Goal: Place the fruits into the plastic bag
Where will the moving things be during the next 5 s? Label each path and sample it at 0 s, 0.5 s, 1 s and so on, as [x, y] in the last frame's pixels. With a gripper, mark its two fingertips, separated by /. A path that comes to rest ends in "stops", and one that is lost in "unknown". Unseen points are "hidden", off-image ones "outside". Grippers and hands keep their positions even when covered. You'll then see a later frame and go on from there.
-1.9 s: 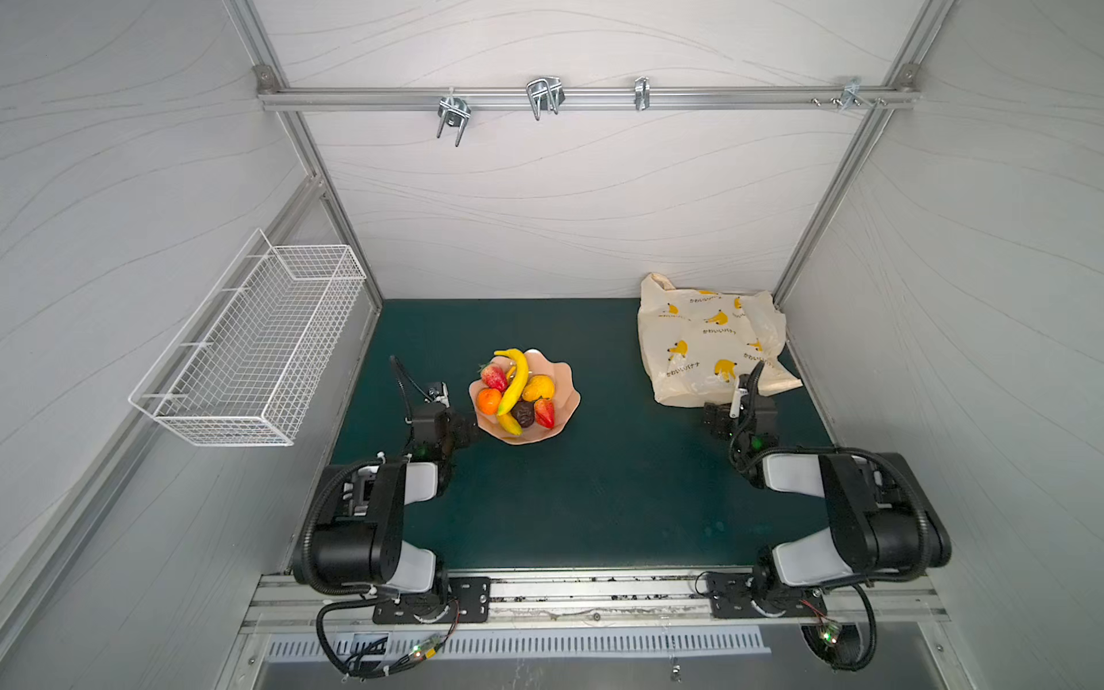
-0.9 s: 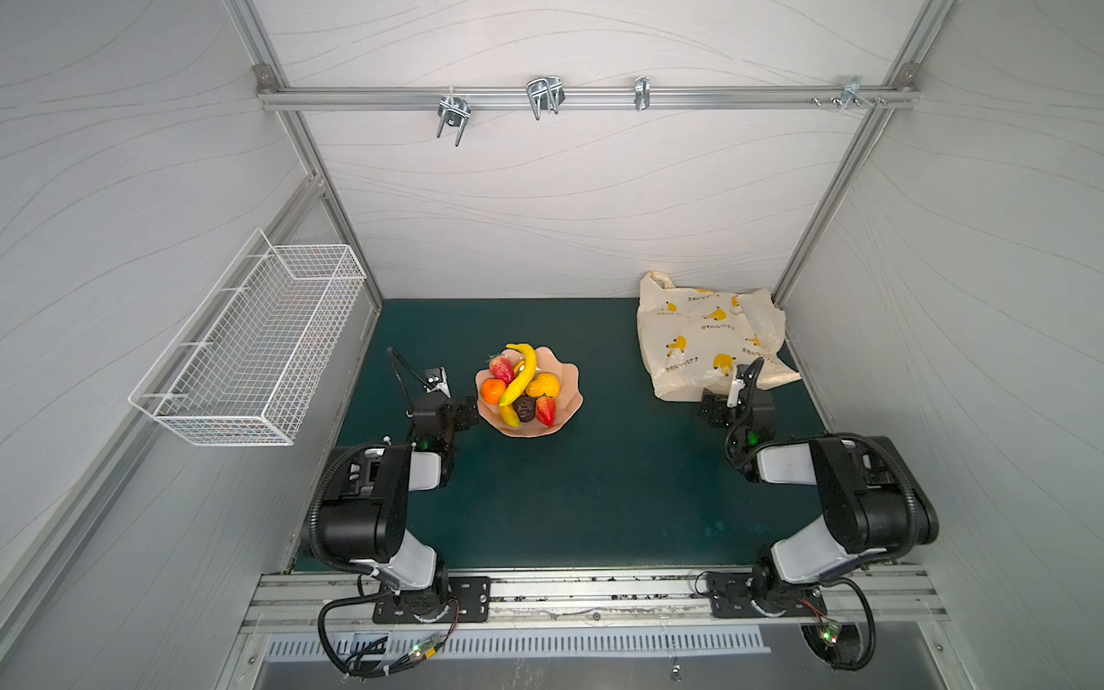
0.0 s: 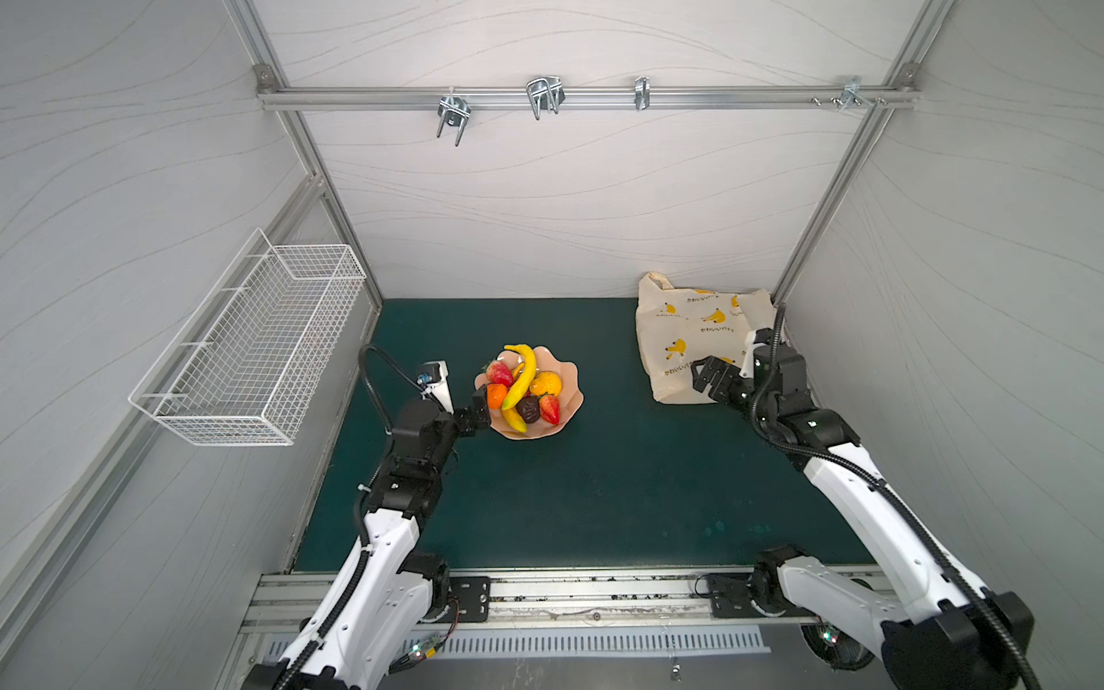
cream plastic bag with banana print: [709, 343] [709, 343] [707, 345] [706, 347] [701, 411] [702, 437] [704, 439] [704, 442] [694, 436] [680, 422] [690, 434]
robot's left gripper: [440, 389]/[484, 387] [495, 384]/[534, 390] [500, 387]/[539, 394] [509, 360]/[543, 361] [517, 352]/[549, 349] [514, 357]/[551, 360] [512, 365]/[550, 372] [510, 371]/[547, 378] [501, 373]/[539, 379] [480, 375]/[517, 371] [480, 380]/[516, 372]
robot's right gripper: [693, 365]/[731, 381] [659, 393]/[681, 425] [666, 393]/[675, 409] [674, 405]/[674, 405] [725, 497]/[750, 510] [687, 375]/[726, 391] [646, 358]/[683, 358] [658, 390]/[688, 383] [680, 375]/[680, 375] [666, 348]/[666, 348] [675, 377]/[675, 377]

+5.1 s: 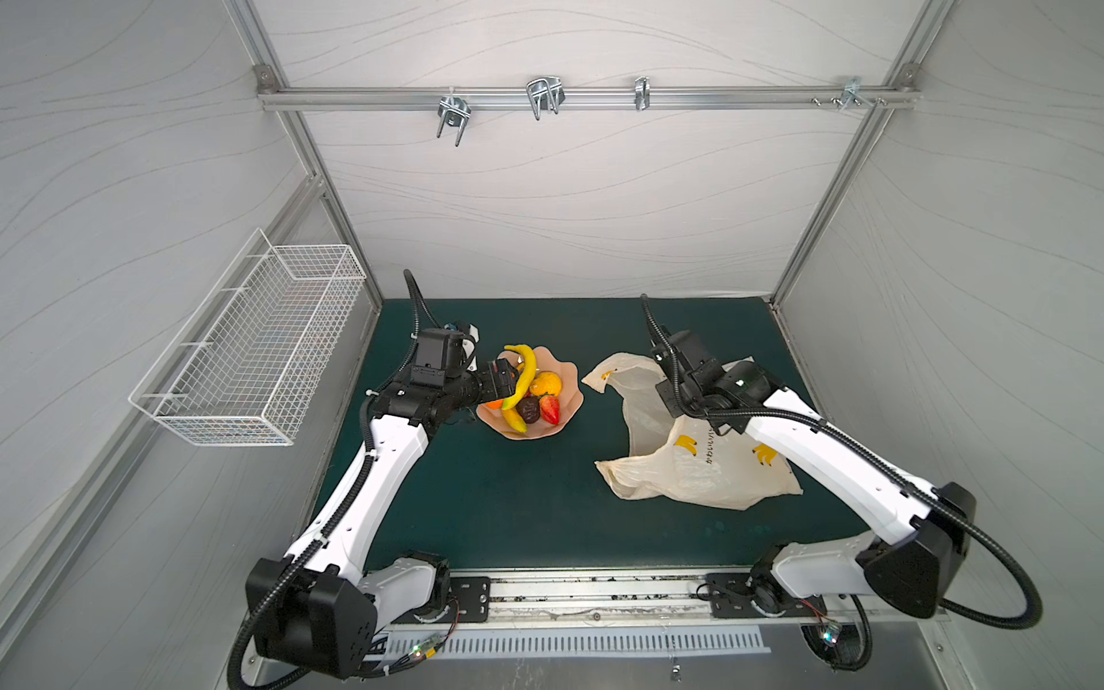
large yellow banana: [521, 376] [521, 376] [521, 376] [521, 376] [521, 376] [520, 376] [518, 375] [519, 404] [538, 462] [570, 454] [605, 441]
robot's left gripper: [482, 381]/[518, 373] [494, 397]/[530, 398] [507, 369]/[534, 374] [517, 358]/[538, 361] [527, 370]/[542, 372] [528, 367]/[537, 369] [527, 357]/[536, 359] [529, 391]/[538, 393] [551, 449]/[558, 453] [585, 445]/[592, 449] [621, 431]/[627, 433]
robot's right gripper: [680, 378]/[680, 378] [674, 382]/[674, 382] [672, 385]/[672, 385] [673, 390]/[673, 390] [672, 394]/[672, 394] stops

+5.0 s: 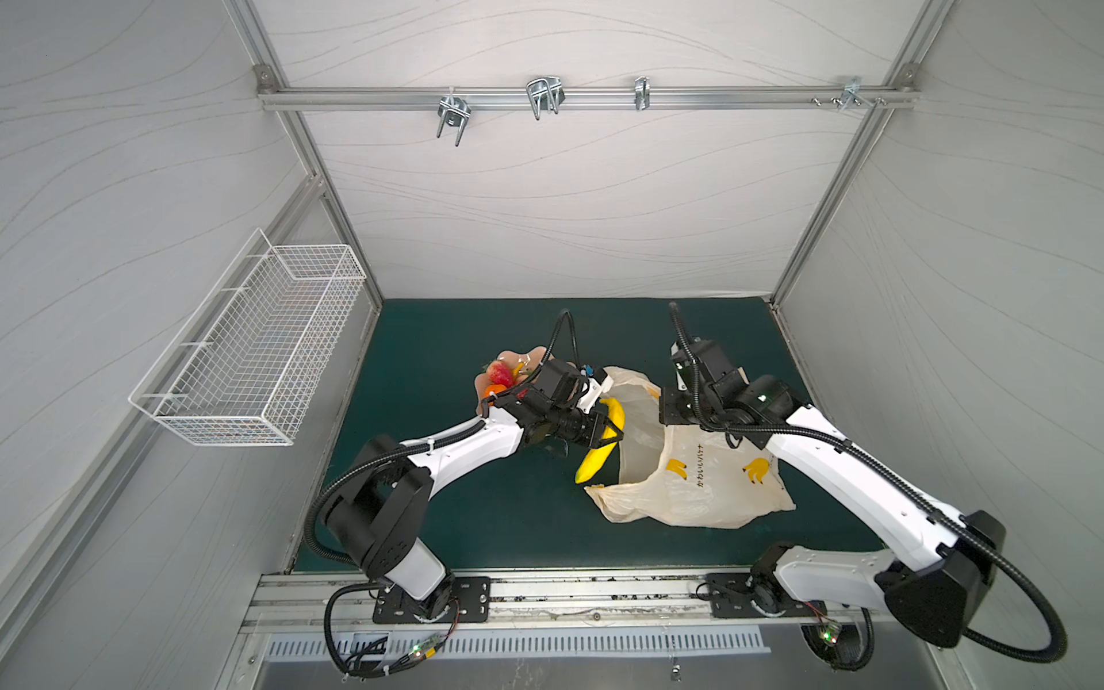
cream plastic bag with banana print: [690, 457] [693, 457] [666, 446] [661, 442] [661, 443] [660, 446] [662, 448] [666, 449] stops
large yellow banana: [604, 442] [628, 433] [602, 419] [593, 447] [601, 453] hidden hidden hidden hidden hidden hidden
robot's left gripper: [619, 432]/[625, 434] [641, 421]/[647, 422] [611, 405]/[617, 405] [605, 444]/[611, 445] [613, 449]/[620, 452] [638, 432]/[643, 433] [656, 435]/[662, 436] [659, 429]/[679, 430] [631, 415]/[653, 416] [585, 411]/[611, 414] [541, 399]/[574, 405]
robot's right gripper: [667, 400]/[667, 400] [668, 396]/[668, 396] [655, 383]/[655, 383] [646, 381]/[646, 381] [641, 381]/[641, 381] [639, 385]/[639, 385] [643, 385]/[643, 385] [650, 381]/[650, 381] [655, 385]/[655, 385] [660, 391]/[660, 391] [662, 397]/[662, 397]

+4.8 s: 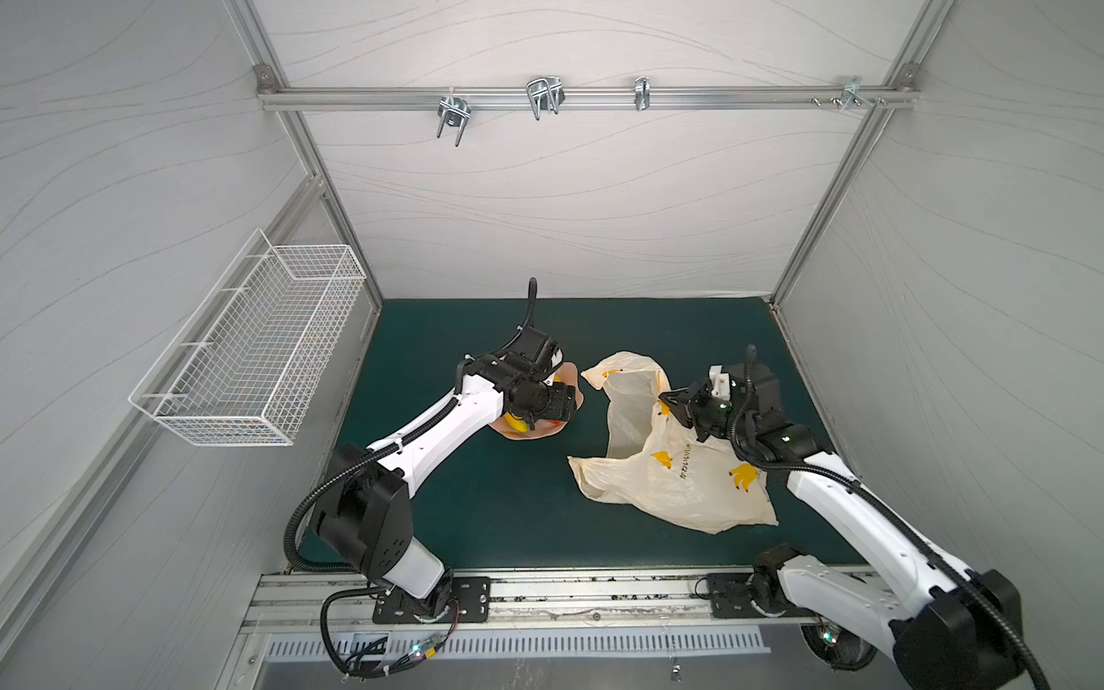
red strawberry: hidden hidden hidden [552, 411] [550, 405] [549, 398] [554, 421] [583, 439] [615, 456] [641, 459] hidden
robot's left gripper: [549, 404]/[579, 408] [536, 403]/[574, 408] [537, 405]/[570, 410] [542, 404]/[568, 408] [549, 406]/[562, 408] [546, 392]/[559, 393] [550, 417]/[563, 418] [575, 442]/[585, 444] [614, 462]/[623, 466] [650, 466]/[659, 471] [673, 452]/[687, 457]

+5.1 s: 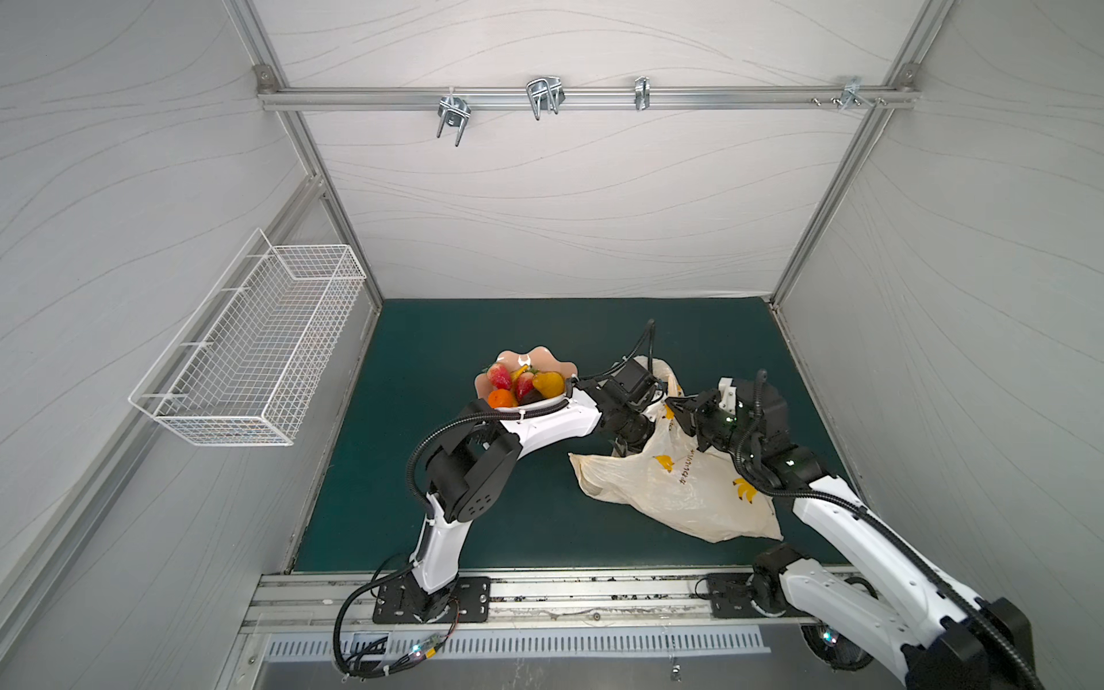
round orange fruit: [500, 402] [500, 402] hidden hidden hidden [497, 404] [497, 404] [499, 405] [497, 393] [524, 414] [545, 421]
robot's left gripper: [671, 452]/[690, 459] [645, 434]/[672, 442] [587, 418]/[619, 426] [509, 411]/[545, 408] [488, 411]/[522, 410] [488, 397]/[518, 397] [490, 399]/[516, 399] [493, 401]/[513, 402] [490, 390]/[510, 389] [524, 399]/[542, 397] [540, 419]/[555, 415]

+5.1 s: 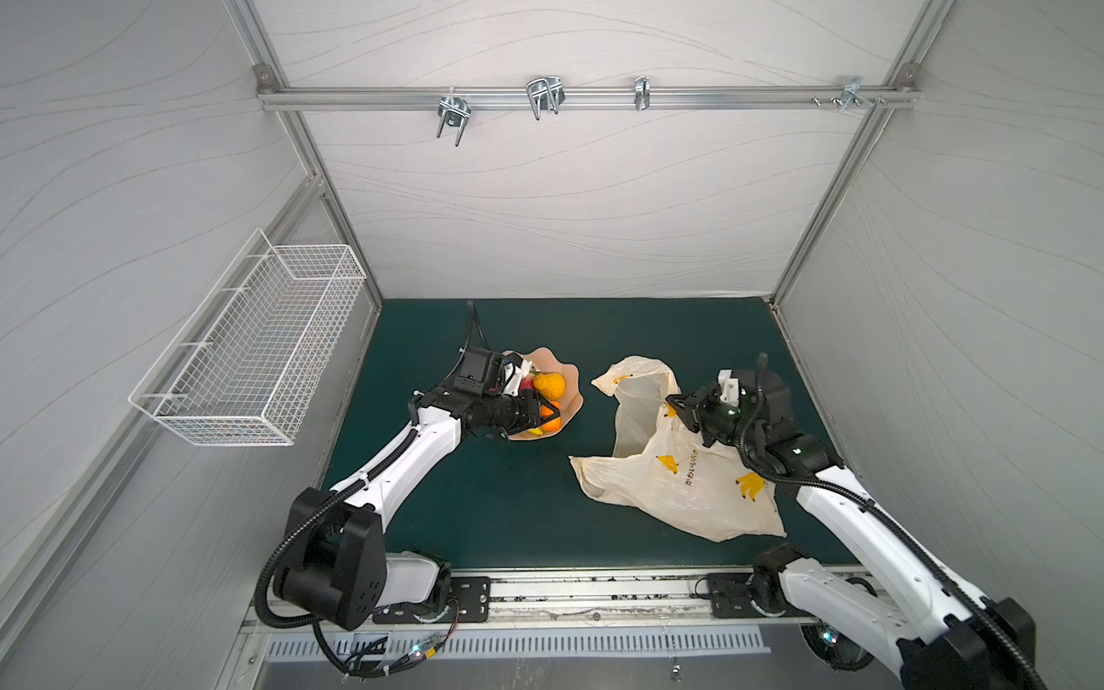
round orange fruit: [547, 419] [602, 442] [628, 454] hidden hidden hidden hidden [654, 438] [644, 442] stops
robot's left gripper: [545, 417]/[559, 413] [601, 439]/[615, 439] [633, 456]/[647, 461] [658, 447]/[671, 453] [666, 451]/[685, 459] [661, 444]/[688, 454] [643, 422]/[672, 428] [590, 419]/[621, 422] [528, 406]/[562, 404] [489, 386]/[521, 389] [485, 382]/[514, 387]

